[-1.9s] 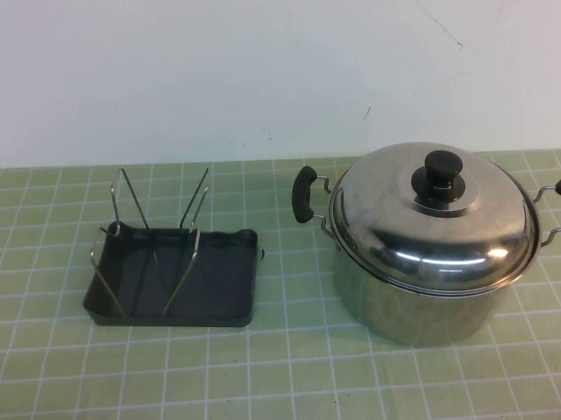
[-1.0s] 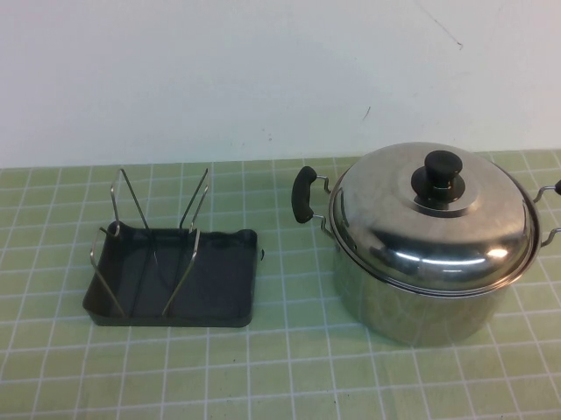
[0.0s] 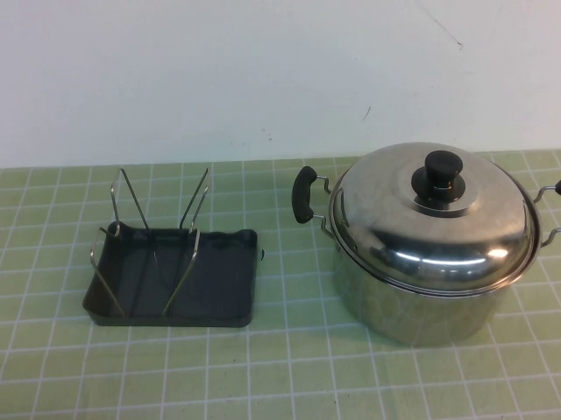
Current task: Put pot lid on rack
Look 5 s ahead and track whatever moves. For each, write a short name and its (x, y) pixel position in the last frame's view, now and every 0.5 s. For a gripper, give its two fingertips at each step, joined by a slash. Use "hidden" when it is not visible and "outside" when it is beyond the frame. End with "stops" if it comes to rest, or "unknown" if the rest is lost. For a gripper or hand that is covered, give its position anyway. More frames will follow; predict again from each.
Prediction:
steel pot lid with black knob: (433, 217) (433, 217) (433, 217) (433, 217) (435, 216) (457, 145) (436, 149) (418, 162) (419, 156) (421, 149) (411, 136)
robot's left gripper: outside outside outside outside outside outside outside outside (116, 315)/(117, 315) (209, 180)/(224, 160) (332, 140)/(360, 123)
robot's right gripper: outside outside outside (418, 145)/(467, 122) (413, 172)/(446, 159) (454, 73)/(488, 58) (427, 86)/(457, 67) (397, 99)/(424, 72) (396, 100)/(423, 73) (409, 77)/(437, 52) (419, 57)/(447, 34)

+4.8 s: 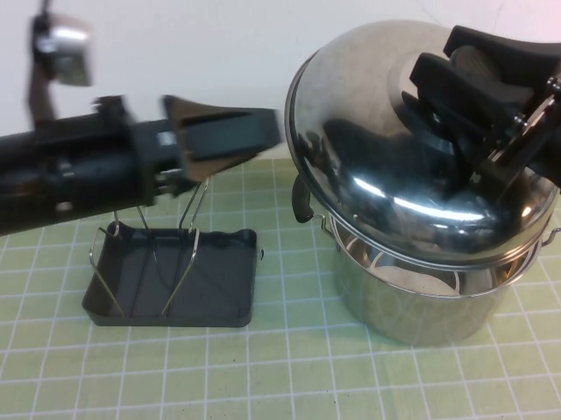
steel pot lid with black knob: (422, 145) (396, 122) (370, 99) (266, 126) (165, 163) (157, 188) (149, 212) (148, 217) stops
robot's left gripper: (271, 149)/(290, 128) (390, 113)/(419, 98) (408, 94)/(416, 91) (263, 118)/(274, 121) (213, 186)/(223, 189) (217, 203)/(232, 207) (148, 192)/(170, 197) (49, 258)/(50, 258) outside outside outside
robot's right gripper: (417, 64)/(446, 41) (414, 64)/(443, 39) (412, 73)/(447, 43) (462, 72)/(509, 35) (472, 85)/(518, 50) (477, 93)/(522, 60) (534, 81)/outside outside outside outside outside

